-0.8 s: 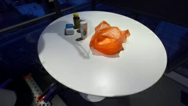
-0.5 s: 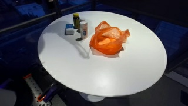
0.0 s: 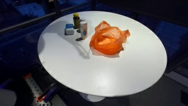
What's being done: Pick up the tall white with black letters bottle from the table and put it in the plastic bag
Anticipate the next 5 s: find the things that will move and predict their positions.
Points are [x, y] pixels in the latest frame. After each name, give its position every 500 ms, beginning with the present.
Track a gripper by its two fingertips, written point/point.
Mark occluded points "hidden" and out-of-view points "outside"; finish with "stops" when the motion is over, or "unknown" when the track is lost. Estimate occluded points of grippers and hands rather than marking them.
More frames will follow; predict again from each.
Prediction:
tall white bottle with black letters: [84, 30] [84, 30] [84, 30] [84, 30] [84, 30] [84, 30] [84, 30] [84, 30] [84, 30] [85, 23] [90, 9]
black robot gripper: outside outside outside [76, 3]/[66, 0] [84, 13]/[74, 7] [87, 20]/[77, 14] [88, 24]/[79, 19] [87, 25]/[80, 20] [85, 26]/[82, 23] [87, 18]/[83, 15] [91, 2]/[88, 0]

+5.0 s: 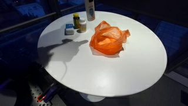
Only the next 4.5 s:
tall white bottle with black letters: [90, 9] [101, 10] [106, 14] [106, 24] [104, 30] [100, 32] [96, 33] stops
orange plastic bag: [108, 39] [108, 39] [108, 39] [108, 39] [108, 39] [107, 39] [105, 39] [104, 39] stops
black robot gripper: [91, 2]/[88, 0] [103, 1]/[99, 0] [108, 7]/[104, 4] [109, 18]/[105, 14] [107, 25]/[103, 21] [102, 28]/[99, 25] [98, 30]/[95, 27] [94, 27]/[90, 23] [87, 17]/[81, 11] [81, 7]/[73, 1]

